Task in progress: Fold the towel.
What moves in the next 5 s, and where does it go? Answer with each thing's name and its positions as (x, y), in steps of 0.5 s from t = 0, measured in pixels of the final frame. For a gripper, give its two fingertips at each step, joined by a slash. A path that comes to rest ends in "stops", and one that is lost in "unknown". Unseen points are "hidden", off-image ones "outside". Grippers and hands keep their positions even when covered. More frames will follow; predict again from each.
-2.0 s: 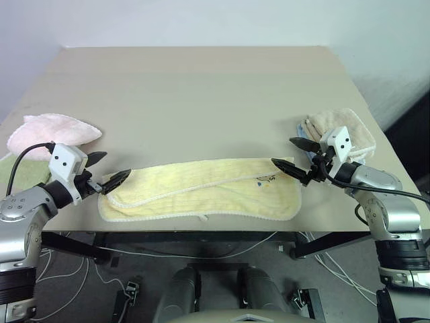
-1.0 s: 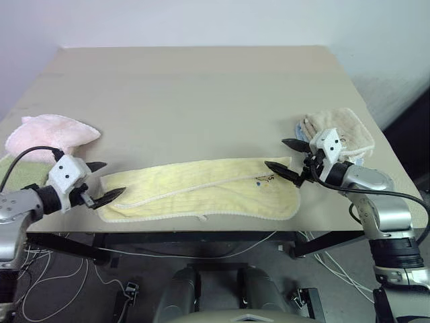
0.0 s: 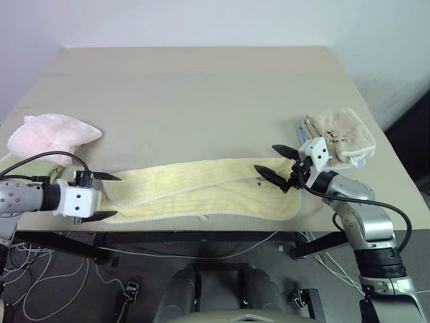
yellow towel: (201, 191) (201, 191) (201, 191) (201, 191) (202, 190) (201, 190) (197, 156) (188, 75) (196, 155) (203, 176) (198, 169)
left gripper: (122, 180)/(118, 212) (126, 174)/(122, 207) (128, 192)/(125, 198) (125, 180)/(123, 185) (128, 172)/(127, 178) (126, 168)/(126, 174) (106, 126)/(110, 131) (64, 38)/(73, 43) (93, 166)/(97, 168) (99, 200)/(106, 204) (106, 162)/(111, 165)
right gripper: (272, 146)/(254, 165) (272, 145)/(254, 164) (273, 143)/(254, 163) (288, 140)/(272, 167) (286, 145)/(279, 173) (279, 153)/(279, 164) (286, 126)/(287, 131) (304, 50)/(304, 56) (302, 164)/(302, 168) (309, 189)/(309, 194) (288, 146)/(288, 151)

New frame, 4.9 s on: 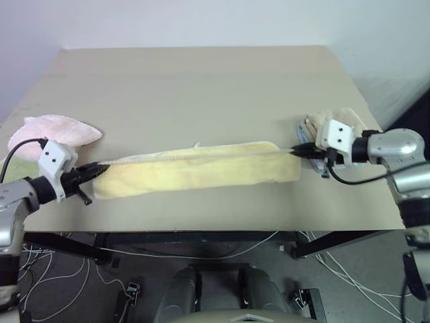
left gripper: (104, 163)/(110, 166) (113, 161)/(118, 164) (93, 149)/(112, 158) (96, 142)/(121, 159) (146, 160)/(163, 184) (155, 168)/(170, 192) (159, 170)/(173, 195) (160, 171)/(175, 195) (162, 172)/(177, 195) stops
right gripper: (290, 148)/(290, 153) (277, 139)/(277, 143) (290, 121)/(279, 139) (285, 137)/(272, 155) (266, 172)/(269, 177) (273, 161)/(276, 170) (272, 158)/(274, 164) (255, 154)/(257, 159) (235, 157)/(236, 160) (219, 166)/(220, 168) (232, 153)/(215, 173)

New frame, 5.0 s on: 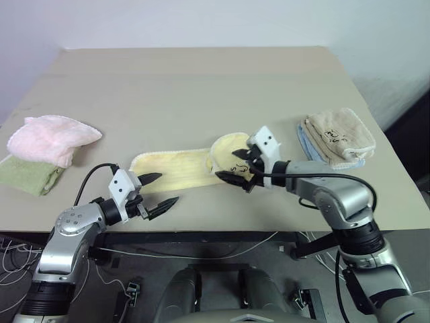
yellow towel: (198, 164) (197, 165) (196, 166) (196, 166) (197, 166) (197, 166) (163, 161) (178, 161) (193, 160) (204, 161) (203, 162)
left gripper: (162, 174)/(179, 197) (159, 181)/(178, 201) (147, 188)/(169, 196) (148, 187)/(154, 190) (141, 168)/(142, 174) (134, 175)/(137, 178) (93, 157)/(97, 160) (144, 156)/(147, 159) (194, 156)/(198, 158) (234, 157)/(238, 159) (205, 140)/(221, 146)
right gripper: (232, 153)/(215, 173) (228, 148)/(222, 157) (224, 153)/(221, 159) (227, 141)/(224, 148) (228, 137)/(224, 145) (236, 139)/(232, 147) (243, 139)/(239, 146) (245, 138)/(241, 145) (248, 137)/(243, 144) stops

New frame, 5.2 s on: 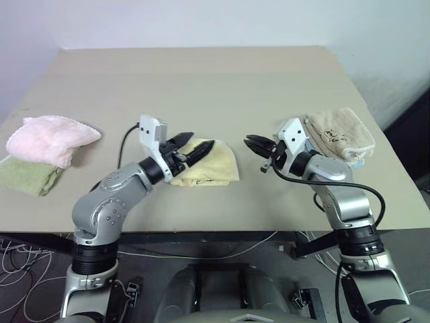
yellow towel: (203, 163) (203, 164) (202, 165) (201, 165) (200, 164) (194, 165) (210, 151) (294, 111) (351, 111) (349, 121) (344, 121)
left gripper: (193, 133)/(214, 141) (191, 158)/(194, 161) (175, 163)/(178, 165) (155, 164)/(158, 166) (145, 165)/(149, 167) (148, 165)/(151, 167) (150, 165)/(153, 168) (167, 163)/(170, 165) (185, 162)/(187, 164) (188, 163)/(191, 166) (185, 161)/(187, 163)
right gripper: (247, 136)/(243, 140) (211, 151)/(210, 153) (215, 161)/(216, 164) (221, 163)/(223, 166) (217, 163)/(221, 167) (201, 162)/(206, 167) (221, 148)/(224, 151) (305, 108)/(307, 113) (364, 116)/(365, 121) (363, 129)/(362, 140) (375, 112)/(365, 137)

